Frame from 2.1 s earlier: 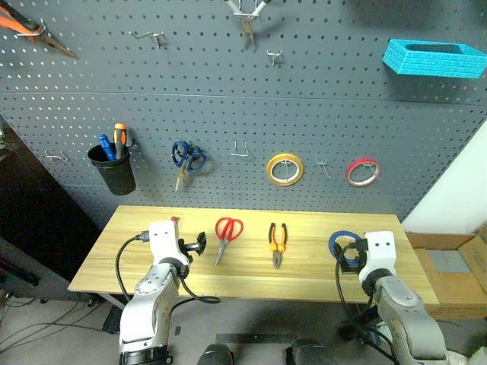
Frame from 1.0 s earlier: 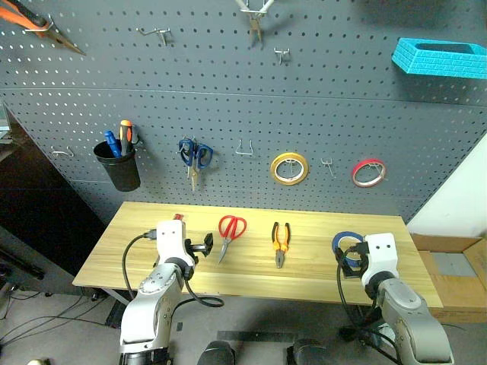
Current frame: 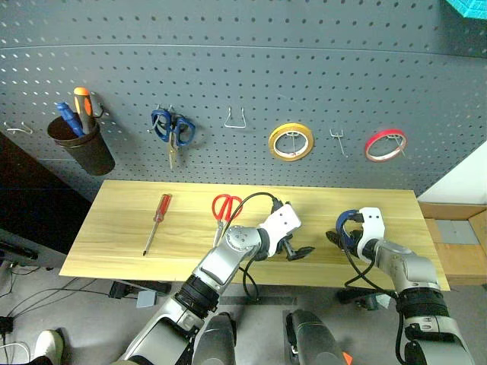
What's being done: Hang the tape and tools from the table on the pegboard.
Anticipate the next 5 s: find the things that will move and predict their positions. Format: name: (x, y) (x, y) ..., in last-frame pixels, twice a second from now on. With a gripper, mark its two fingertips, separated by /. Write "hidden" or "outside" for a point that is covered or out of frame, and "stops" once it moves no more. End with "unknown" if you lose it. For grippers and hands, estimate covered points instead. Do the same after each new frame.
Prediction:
blue tape roll: (351, 227) (352, 224) (355, 227) (355, 215) (348, 173) (343, 171) (343, 164) (342, 158) (343, 152) (342, 149) (347, 146)
orange and black pliers: (281, 225) (282, 221) (284, 222) (280, 229) (279, 239) (281, 236) (283, 233) (285, 230) (284, 225) (283, 223) (282, 219)
red-handled scissors: (224, 216) (224, 212) (227, 211) (226, 220) (228, 230) (229, 227) (230, 223) (231, 219) (229, 216) (227, 215) (226, 212)
red-handled screwdriver: (157, 221) (156, 217) (158, 216) (160, 225) (164, 233) (165, 230) (165, 226) (166, 221) (163, 219) (161, 217) (159, 215)
left gripper: (287, 218)/(315, 248) (281, 215)/(308, 244) (285, 212)/(311, 241) (265, 208)/(290, 232) (261, 179)/(288, 199) (247, 192)/(278, 209) (227, 215)/(262, 228) (207, 237)/(247, 246) (204, 240)/(243, 248) (201, 240)/(240, 247) (196, 241)/(236, 248)
right gripper: (327, 233)/(361, 230) (334, 232)/(355, 230) (344, 234)/(351, 232) (330, 227)/(339, 221) (323, 186)/(333, 180) (308, 195)/(326, 191) (294, 201)/(322, 199) (279, 207)/(317, 208) (277, 203)/(314, 204) (274, 201)/(312, 201) (272, 198)/(309, 198)

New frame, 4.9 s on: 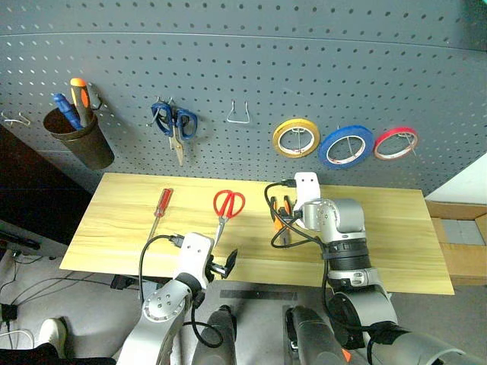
blue tape roll: (346, 147) (348, 142) (348, 139) (351, 138) (355, 138) (364, 139) (355, 151) (352, 162) (363, 161) (369, 157) (368, 157)
orange and black pliers: (282, 220) (282, 217) (281, 214) (283, 211) (279, 211) (266, 221) (252, 158) (251, 49) (255, 60) (265, 75) (273, 97)
red-handled scissors: (226, 212) (226, 209) (226, 205) (228, 203) (228, 203) (231, 203) (233, 211) (239, 217) (241, 214) (244, 210) (244, 209)
red-handled screwdriver: (159, 215) (157, 212) (155, 208) (157, 205) (157, 205) (160, 204) (164, 211) (172, 213) (175, 209) (178, 203) (178, 202)
left gripper: (197, 241)/(237, 249) (191, 240)/(232, 247) (174, 247)/(218, 253) (177, 246)/(220, 254) (196, 233)/(231, 244) (212, 233)/(245, 245) (215, 193)/(251, 208) (195, 139)/(235, 142) (213, 139)/(250, 143) (221, 150)/(258, 155) (220, 149)/(257, 154)
right gripper: (272, 198)/(310, 198) (272, 195)/(305, 195) (274, 208)/(293, 208) (279, 214)/(287, 214) (277, 215)/(285, 215) (265, 231)/(272, 229) (244, 175)/(259, 168) (237, 68)/(256, 65) (243, 79)/(260, 78) (254, 96)/(269, 96) (262, 120)/(277, 120)

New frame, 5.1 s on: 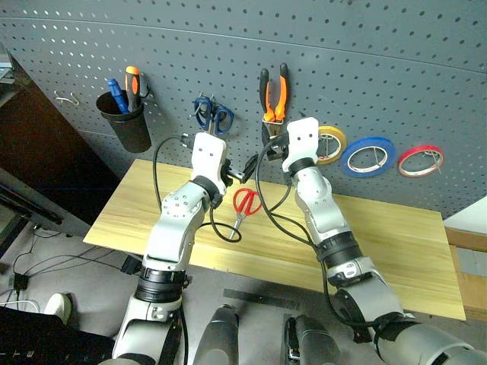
blue tape roll: (368, 157) (354, 152) (345, 151) (345, 150) (342, 149) (348, 152) (352, 157) (351, 160) (348, 159) (345, 155) (350, 141)
orange and black pliers: (274, 101) (257, 102) (249, 103) (248, 102) (245, 102) (256, 104) (264, 108) (264, 112) (261, 112) (255, 108) (246, 88)
red-handled scissors: (244, 209) (235, 211) (231, 212) (232, 211) (231, 211) (196, 181) (187, 153) (201, 141) (194, 137) (193, 137) (177, 125)
red-handled screwdriver: (178, 202) (168, 210) (164, 213) (164, 213) (162, 213) (169, 212) (174, 211) (172, 212) (170, 213) (169, 214) (158, 207)
left gripper: (220, 149)/(257, 154) (196, 197)/(234, 200) (204, 229)/(238, 236) (211, 228)/(231, 233) (218, 229)/(224, 231) (187, 209)/(195, 210) (180, 184)/(188, 185) (190, 170)/(204, 172) (163, 184)/(200, 187) (128, 209)/(165, 210) (143, 200)/(172, 199)
right gripper: (264, 125)/(279, 125) (254, 188)/(283, 160) (238, 267)/(247, 223) (250, 267)/(259, 228) (264, 260)/(275, 226) (252, 240)/(266, 204) (243, 221)/(260, 186) (242, 209)/(262, 177) (237, 215)/(256, 182) (206, 233)/(225, 199) (193, 229)/(215, 198)

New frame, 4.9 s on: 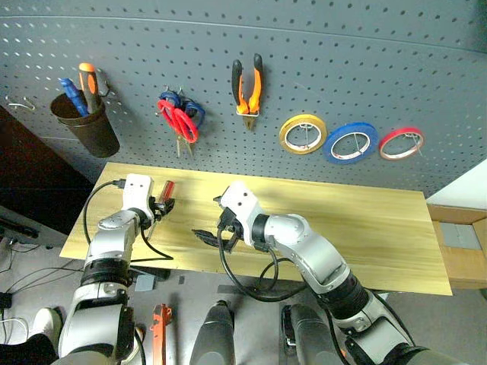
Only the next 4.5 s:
blue tape roll: (350, 143) (350, 131) (348, 126) (348, 144) (356, 161) (355, 157) (354, 152) stops
orange and black pliers: (247, 91) (239, 76) (236, 69) (250, 90) (271, 111) (266, 107) (261, 102) (261, 100) (262, 101) (260, 104)
red-handled scissors: (180, 127) (166, 116) (153, 111) (176, 123) (205, 132) (202, 130) (195, 127) stops
red-handled screwdriver: (160, 208) (153, 203) (151, 203) (167, 169) (68, 42) (81, 44) (95, 66) (104, 85) (111, 103) (113, 116)
left gripper: (143, 201)/(174, 200) (143, 196)/(163, 196) (150, 195)/(157, 195) (167, 167)/(174, 169) (67, 59)/(75, 59) (78, 58)/(85, 58) (92, 76)/(99, 76) (102, 83)/(123, 83) (109, 83)/(155, 82) (135, 87)/(192, 88)
right gripper: (192, 230)/(213, 199) (199, 223)/(221, 195) (206, 218)/(229, 191) (218, 212)/(239, 184) (186, 173)/(212, 146) (191, 150)/(223, 126) (201, 137)/(236, 117) (208, 136)/(244, 115) (218, 139)/(252, 116) (227, 144)/(260, 123)

